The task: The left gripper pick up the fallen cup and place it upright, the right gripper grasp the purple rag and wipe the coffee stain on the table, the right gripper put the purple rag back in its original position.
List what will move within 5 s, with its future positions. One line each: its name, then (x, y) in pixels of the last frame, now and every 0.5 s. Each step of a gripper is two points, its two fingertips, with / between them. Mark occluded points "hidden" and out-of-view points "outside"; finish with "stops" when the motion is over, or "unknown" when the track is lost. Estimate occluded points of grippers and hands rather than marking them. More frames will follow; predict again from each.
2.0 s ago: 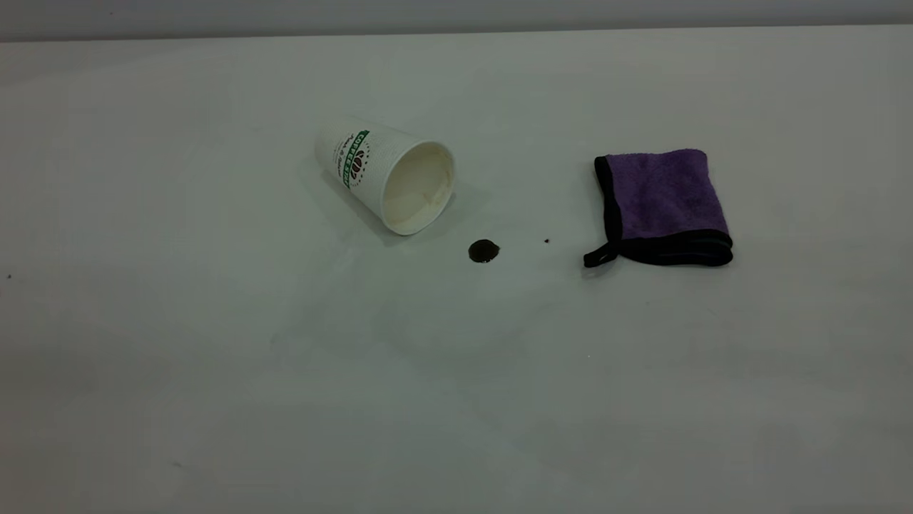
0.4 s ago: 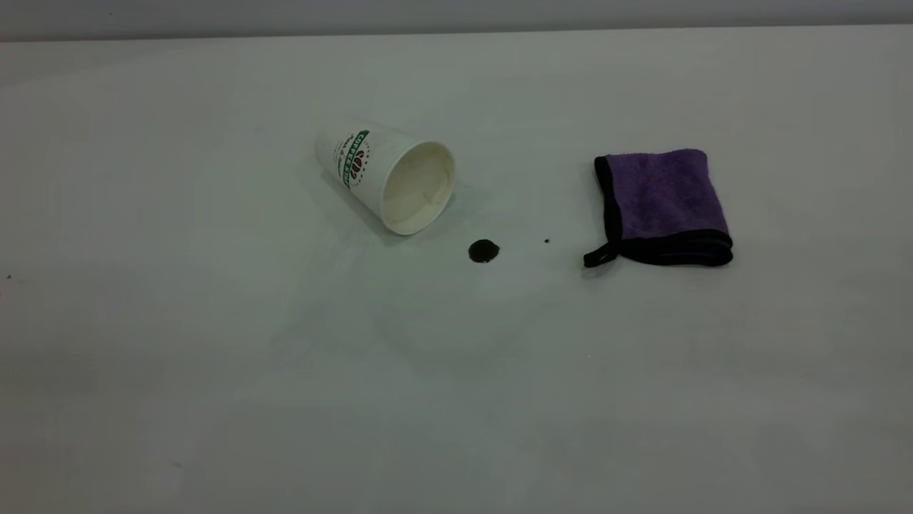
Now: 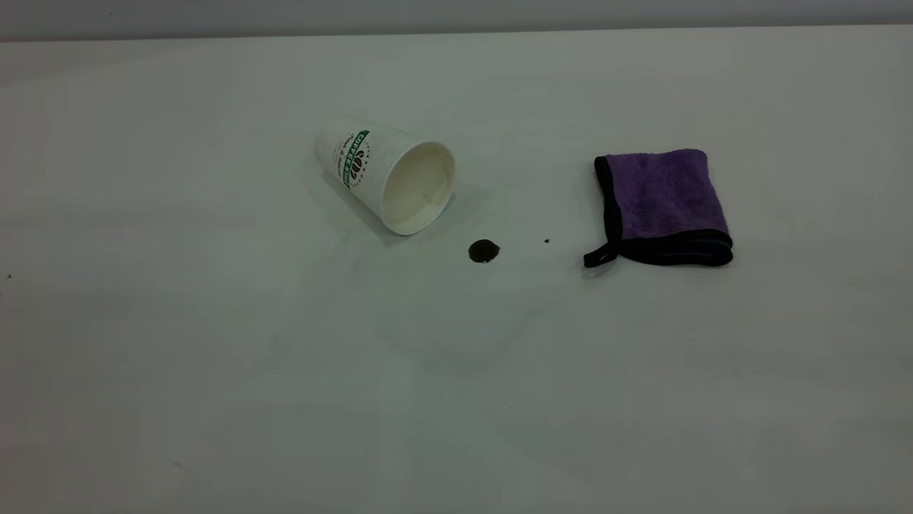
white paper cup: (388, 177) (388, 177) (388, 177) (388, 177) (388, 177) (386, 175) (375, 169) (359, 163) (348, 160) (338, 158) (332, 156)
robot's left gripper: outside outside (172, 72)/(238, 91) (341, 99)/(395, 136) (377, 115)/(426, 151) (373, 128)/(417, 165) (359, 116)/(397, 152) (334, 124)/(343, 134) (329, 89)/(329, 89) (283, 115)/(283, 116) (287, 144)/(289, 144)

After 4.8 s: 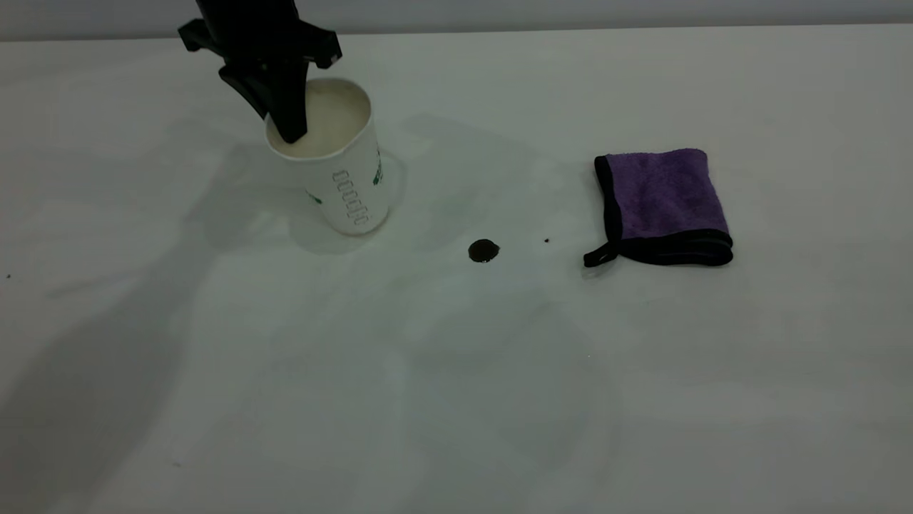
robot's left gripper: (286, 140)/(287, 140) (290, 139)/(303, 142) (285, 132)/(317, 138) (274, 69)/(307, 75) outside outside outside outside outside outside outside

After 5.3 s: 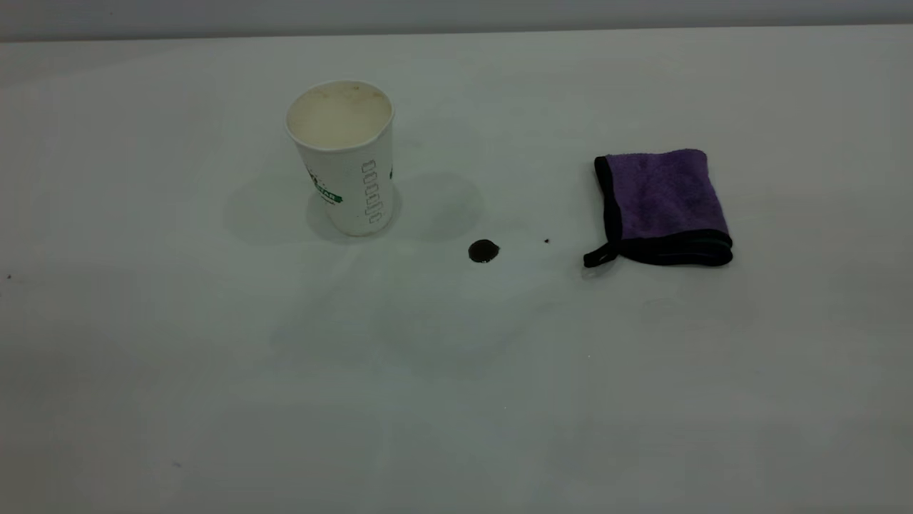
purple rag with black trim: (663, 208) (663, 208) (663, 208) (663, 208) (663, 208) (626, 212) (568, 222) (579, 233) (591, 243) (679, 213) (695, 211)
robot's right gripper: outside outside (765, 114)/(823, 99) (706, 183)/(756, 173) (673, 198)/(716, 184) (656, 199)/(674, 193) (525, 215)/(528, 213) (457, 319)/(461, 317) (594, 231)/(598, 230) (710, 200)/(717, 199) (682, 176)/(723, 167)

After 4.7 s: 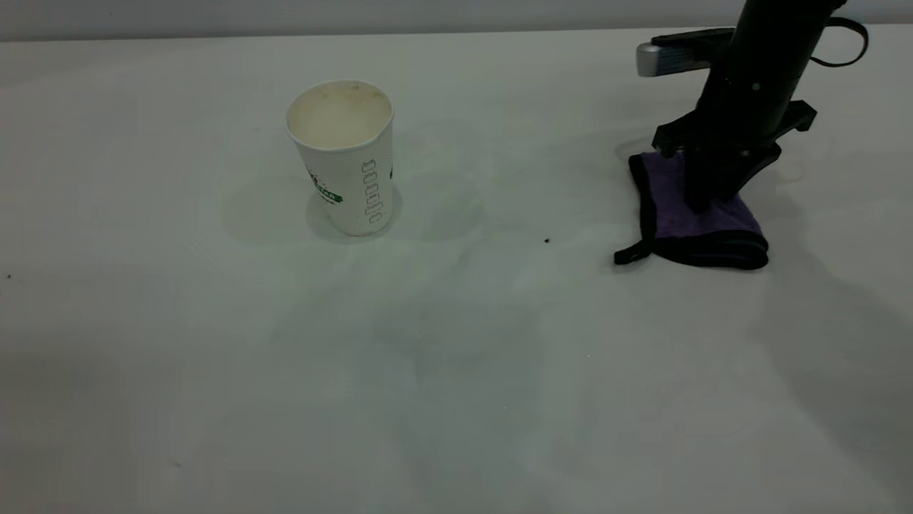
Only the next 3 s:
robot's right gripper: (696, 200)/(716, 196) (697, 95)/(742, 87) outside outside outside outside outside

